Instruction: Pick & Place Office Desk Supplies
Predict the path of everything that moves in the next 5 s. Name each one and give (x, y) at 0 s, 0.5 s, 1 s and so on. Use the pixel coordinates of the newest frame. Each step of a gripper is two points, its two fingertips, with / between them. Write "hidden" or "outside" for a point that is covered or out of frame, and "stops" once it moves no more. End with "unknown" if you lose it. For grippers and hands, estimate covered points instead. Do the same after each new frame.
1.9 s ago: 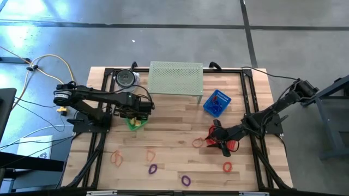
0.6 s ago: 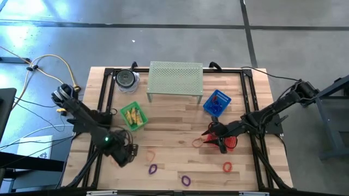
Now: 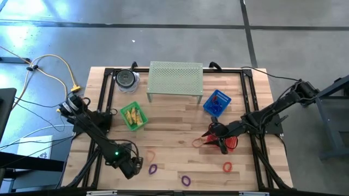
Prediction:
robot's left gripper: (123, 165)/(133, 166) (122, 166)/(131, 168) (121, 161)/(130, 164) (121, 161)/(130, 163) (123, 163)/(131, 165) (123, 164)/(127, 165) (124, 160)/(128, 161) (123, 163)/(126, 163) (122, 162)/(126, 163) (117, 165)/(121, 166) (119, 166)/(122, 166)

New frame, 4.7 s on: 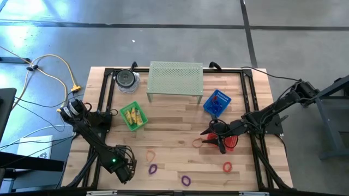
thin orange rubber band: hidden hidden hidden hidden (181, 161) (185, 160) (186, 158) (186, 157) (186, 156) (186, 155) (192, 150)
robot's left gripper: (118, 165)/(121, 165) (119, 166)/(122, 166) (121, 167)/(121, 167) (138, 164)/(138, 164) (177, 160)/(177, 160) (188, 157)/(188, 157) (188, 156)/(188, 156) (187, 156)/(187, 156) (187, 155)/(187, 155) (187, 154)/(187, 154) (189, 146)/(190, 150)
robot's right gripper: (201, 141)/(200, 135) (201, 141)/(200, 135) (201, 141)/(200, 135) (201, 142)/(200, 135) (203, 146)/(200, 140) (198, 149)/(195, 142) (190, 150)/(187, 137) (187, 156)/(183, 145) (188, 157)/(185, 152) (187, 155)/(187, 155) (190, 150)/(190, 150)

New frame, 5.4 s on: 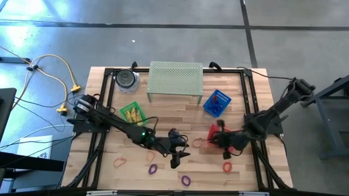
thin orange rubber band: (207, 144) (217, 142) (218, 141) stops
robot's left gripper: (189, 146)/(191, 154) (185, 147)/(187, 154) (182, 151)/(184, 158) (181, 155)/(182, 163) (180, 157)/(181, 165) (178, 161)/(179, 169) (177, 159)/(178, 167) (176, 161)/(177, 169) stops
robot's right gripper: (207, 142)/(207, 142) (220, 136)/(220, 136) (219, 138)/(220, 135) (216, 138)/(217, 132) (199, 145)/(198, 140) (195, 142)/(193, 138) (194, 142)/(192, 138) (194, 143)/(192, 139) (194, 143)/(193, 139) (195, 141)/(194, 138) (194, 139)/(194, 139)

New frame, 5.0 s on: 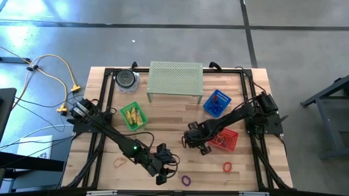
robot's right gripper: (194, 139)/(194, 139) (191, 141)/(191, 141) (196, 139)/(196, 139) (211, 135)/(211, 135) (229, 131)/(229, 131) (227, 135)/(227, 134) (223, 136)/(223, 136) (220, 142)/(219, 133) (222, 170)/(218, 164) (226, 177)/(223, 173) (224, 166)/(222, 163)

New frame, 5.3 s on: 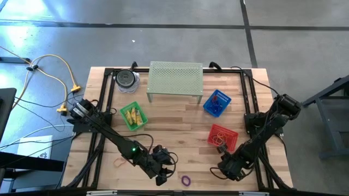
robot's right gripper: (225, 167)/(223, 164) (225, 166)/(223, 164) (226, 167)/(224, 165) (226, 166)/(225, 164) (225, 166)/(225, 166) (225, 158)/(225, 158) (226, 129)/(226, 129) (216, 106)/(216, 106) (217, 103)/(217, 103) (216, 103)/(218, 100) (215, 96)/(219, 91)

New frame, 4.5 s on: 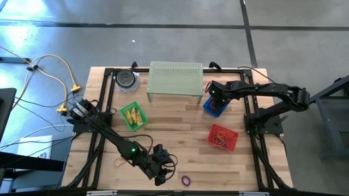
robot's left gripper: (172, 163)/(173, 171) (167, 164)/(168, 172) (155, 170)/(158, 177) (149, 165)/(152, 170) (146, 169)/(150, 172) (149, 168)/(153, 171) (148, 168)/(151, 170) (146, 167)/(146, 167) (153, 165)/(153, 165) (175, 153)/(175, 153) (177, 149)/(177, 149)
robot's right gripper: (216, 103)/(218, 100) (215, 96)/(219, 91) (212, 101)/(215, 95) (208, 117)/(208, 109) (205, 123)/(204, 115) (206, 127)/(205, 118) (209, 137)/(206, 129) (210, 142)/(206, 134) (208, 159)/(203, 152) (190, 153)/(187, 146) (186, 149)/(184, 141)

